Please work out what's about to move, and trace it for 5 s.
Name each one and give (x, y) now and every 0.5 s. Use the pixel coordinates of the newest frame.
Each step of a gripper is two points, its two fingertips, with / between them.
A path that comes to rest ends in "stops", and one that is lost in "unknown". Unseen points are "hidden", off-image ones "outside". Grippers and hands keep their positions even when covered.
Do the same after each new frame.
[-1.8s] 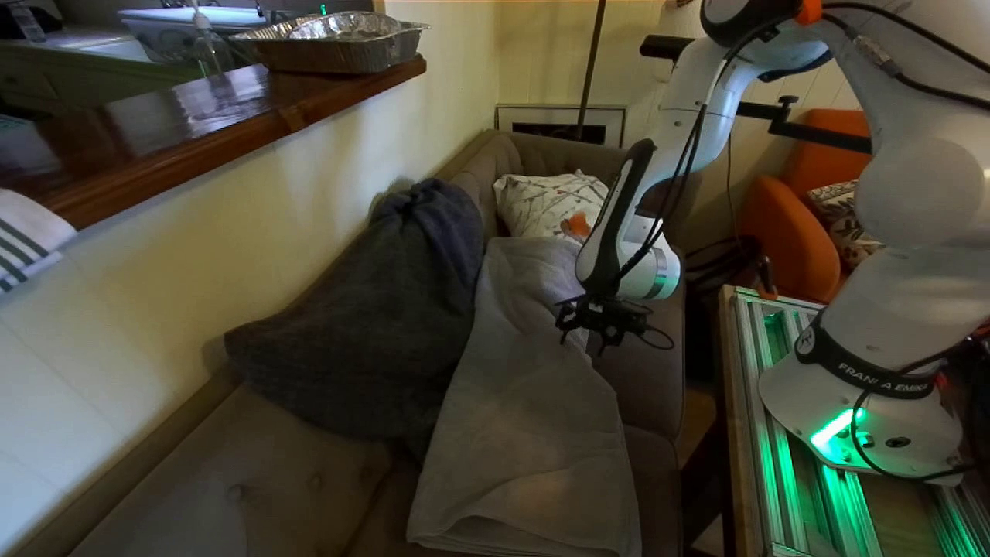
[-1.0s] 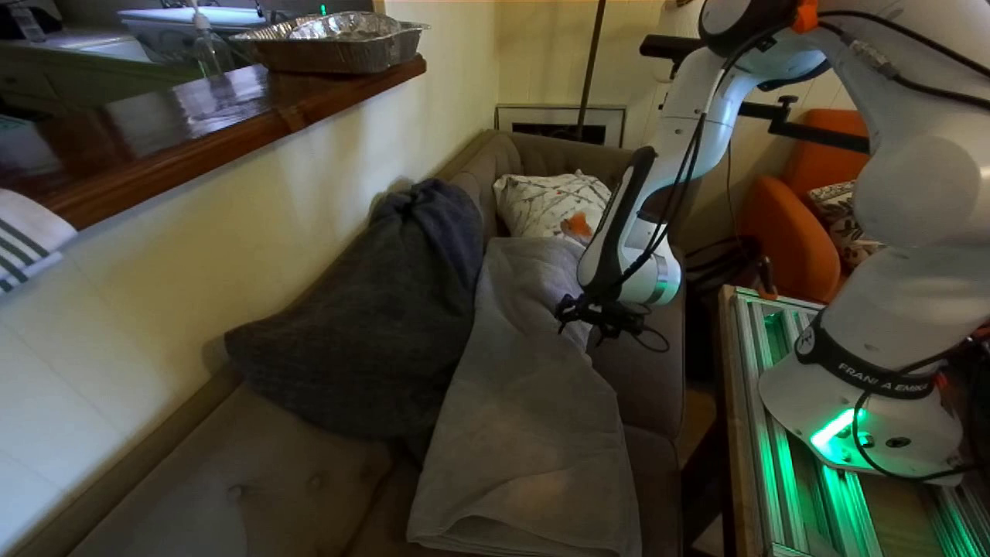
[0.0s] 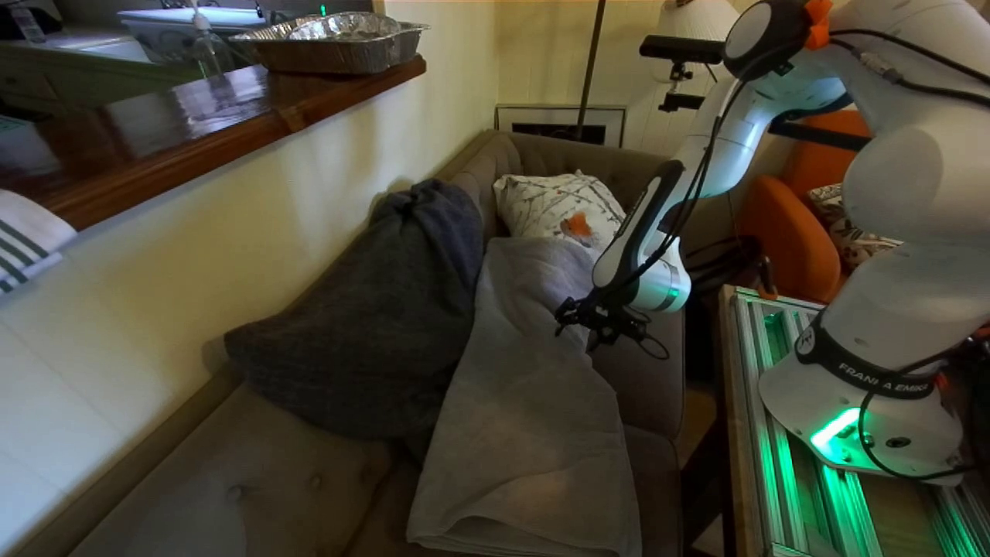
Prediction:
gripper: (589, 349)/(558, 334) (602, 350)/(571, 333) (607, 350)/(578, 332) (595, 343)/(568, 327) (591, 344)/(563, 331) (584, 347)/(564, 338) (571, 342)/(565, 340) (573, 339)/(568, 337) (580, 331)/(574, 329) (577, 318)/(571, 316) (569, 309)/(563, 307)

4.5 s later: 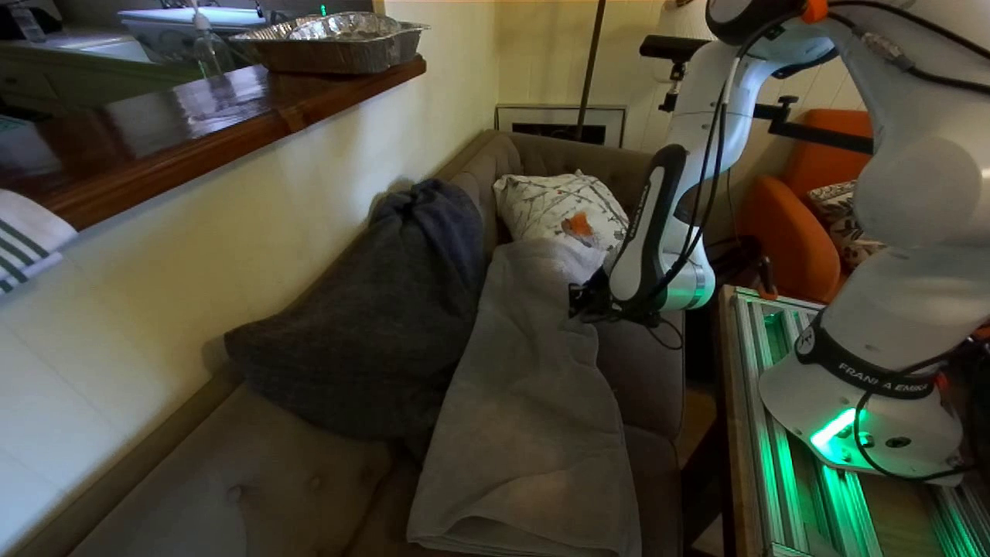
gripper: (577, 318)/(571, 316) (568, 308)/(562, 307) (567, 305)/(560, 304) (579, 308)/(569, 306) (596, 316)/(572, 311) (611, 318)/(574, 311) (609, 336)/(573, 327) (596, 340)/(563, 332) (592, 349)/(560, 341) (578, 342)/(550, 331) (598, 340)/(568, 327)

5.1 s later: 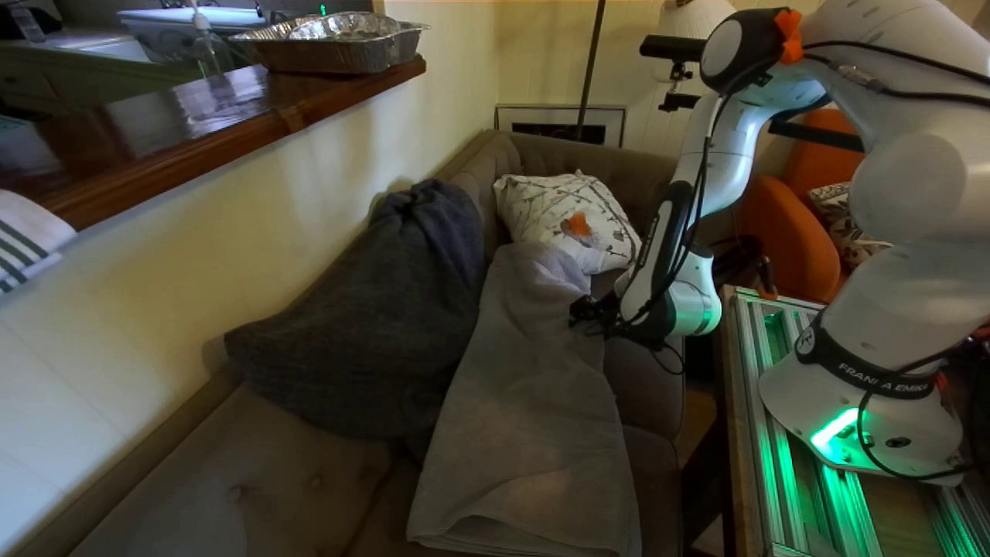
light grey towel: (531, 416) (531, 416) (531, 416) (530, 417) (529, 418) (528, 418) (526, 414) (524, 406) (518, 393) (506, 373) (504, 381)
gripper: (601, 338)/(571, 325) (602, 350)/(570, 338) (597, 349)/(566, 335) (587, 347)/(566, 337) (577, 345)/(572, 342) (562, 330)/(560, 329) (505, 253)/(503, 252) (484, 218)/(483, 217) (455, 190)/(453, 188) (392, 167)/(390, 166) (382, 202)/(375, 200)

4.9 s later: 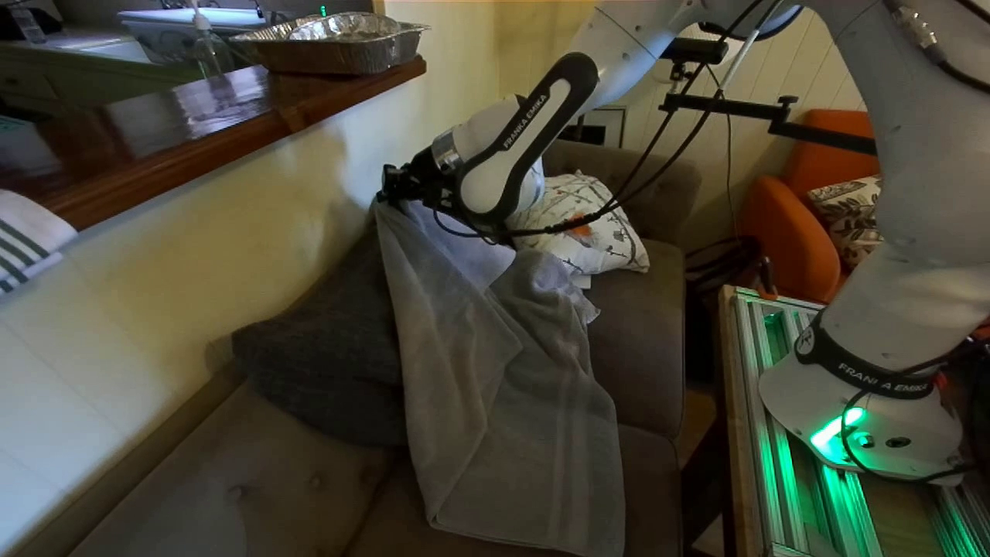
gripper: (382, 200)/(378, 198) (409, 203)/(388, 199) (488, 211)/(457, 209) (485, 227)/(455, 218) (515, 250)/(483, 245) (522, 288)/(492, 279) (529, 297)/(500, 293) (522, 326)/(496, 328) (526, 332)/(500, 337) stops

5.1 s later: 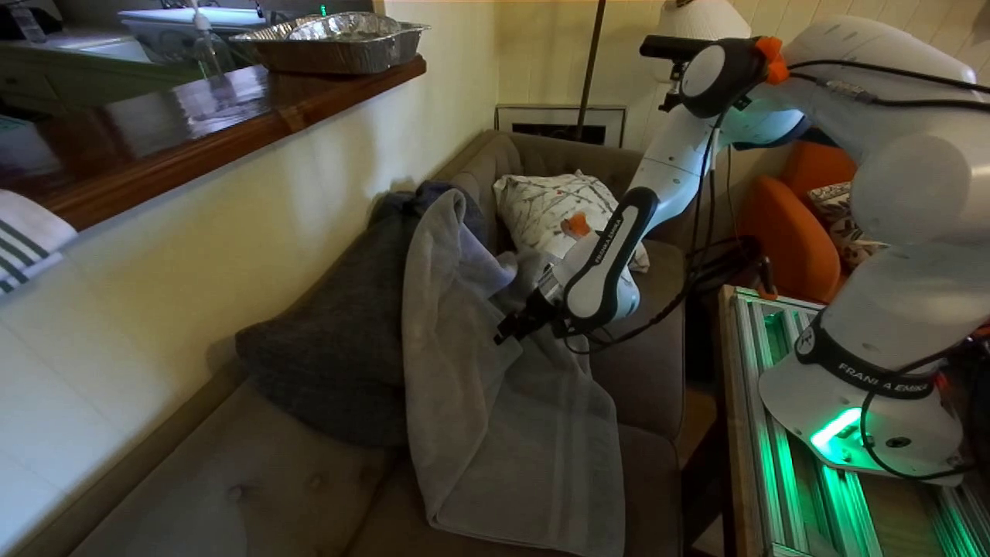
light grey towel: (509, 384) (509, 384) (509, 384) (509, 384) (504, 386) (497, 388) (486, 388) (468, 381) stops
gripper: (517, 338)/(498, 342) (509, 344)/(494, 347) (505, 346)/(500, 347) (490, 347)/(489, 348) (417, 329)/(416, 329) (390, 321)/(390, 321) (350, 319)/(349, 319) (272, 303)/(270, 304) (275, 301)/(272, 318) (263, 264)/(268, 304) (312, 236)/(313, 273)

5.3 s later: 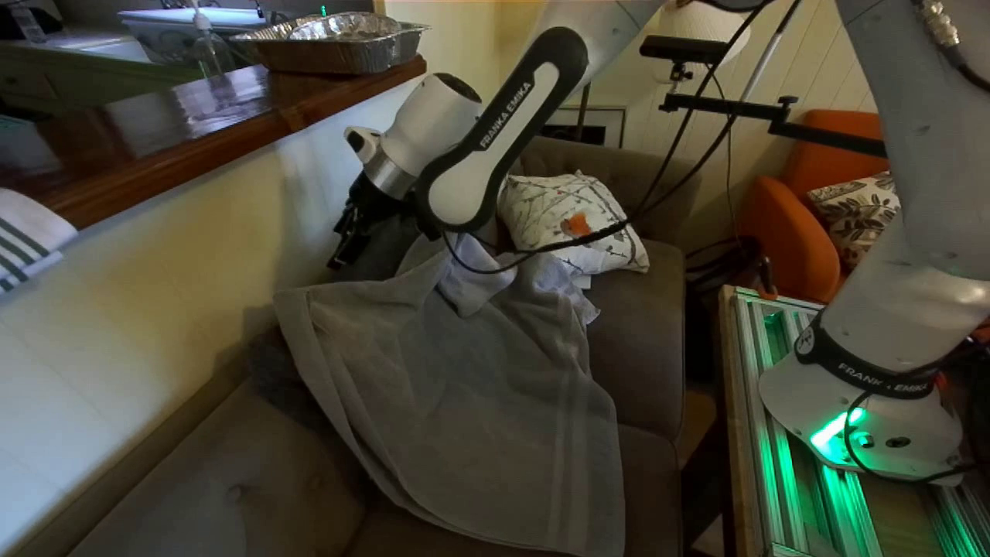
gripper: (337, 233)/(331, 266) (404, 243)/(389, 270) (508, 249)/(487, 275) (532, 225)/(507, 247) (524, 232)/(500, 253) (494, 253)/(476, 279) (478, 275)/(460, 300) (466, 286)/(446, 310) (465, 293)/(444, 315) (468, 294)/(453, 306) (463, 291)/(460, 293)

